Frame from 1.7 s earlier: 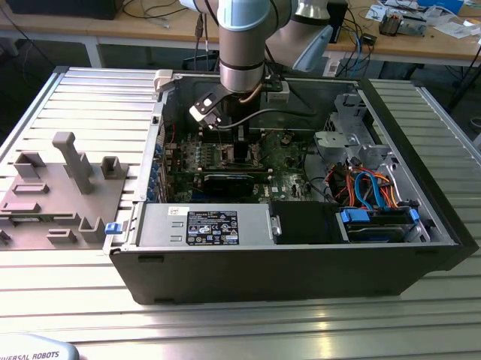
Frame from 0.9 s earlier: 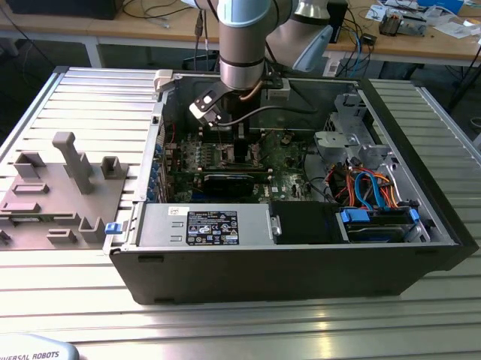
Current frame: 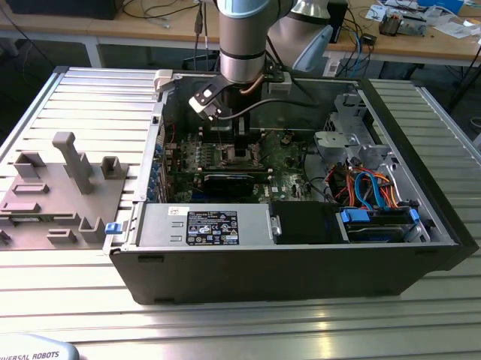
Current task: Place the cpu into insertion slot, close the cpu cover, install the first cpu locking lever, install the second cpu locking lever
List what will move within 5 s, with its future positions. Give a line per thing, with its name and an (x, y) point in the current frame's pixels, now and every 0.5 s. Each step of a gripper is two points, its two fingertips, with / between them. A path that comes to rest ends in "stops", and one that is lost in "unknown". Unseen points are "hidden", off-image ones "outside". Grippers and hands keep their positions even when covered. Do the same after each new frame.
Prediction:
gripper: (240, 155)/(239, 142) (240, 152)/(240, 146) (240, 149)/(240, 149) (240, 149)/(240, 148) stops

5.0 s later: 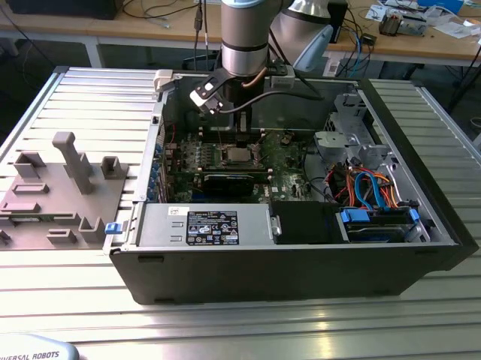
gripper: (241, 145)/(241, 145) (241, 145)/(241, 145) (241, 145)/(241, 145) (241, 146)/(241, 146) (238, 147)/(238, 147) (240, 148)/(240, 148) (241, 148)/(241, 148) (242, 146)/(242, 146) (242, 142)/(242, 142) (243, 138)/(243, 138) (244, 134)/(244, 134)

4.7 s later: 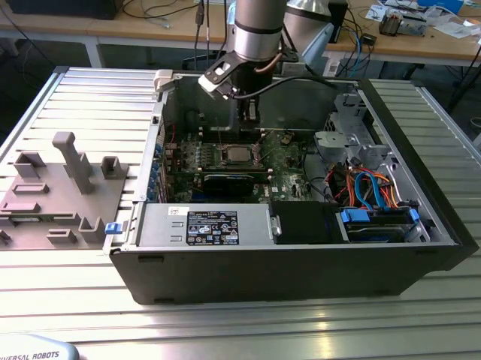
gripper: (243, 137)/(243, 137) (244, 132)/(244, 132) (244, 128)/(244, 128) (245, 126)/(245, 126) (245, 126)/(245, 126) (245, 126)/(245, 126) (249, 126)/(249, 126) (254, 126)/(254, 126) (258, 126)/(258, 126) (261, 126)/(261, 126) (264, 127)/(264, 126)

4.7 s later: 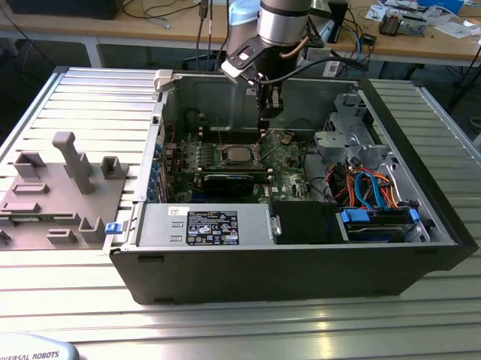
gripper: (262, 126)/(262, 126) (265, 127)/(265, 126) (267, 127)/(267, 126) (269, 127)/(269, 126) (271, 127)/(271, 126) (273, 127)/(273, 127) (276, 127)/(276, 127) (278, 127)/(278, 127) (280, 127)/(280, 127) stops

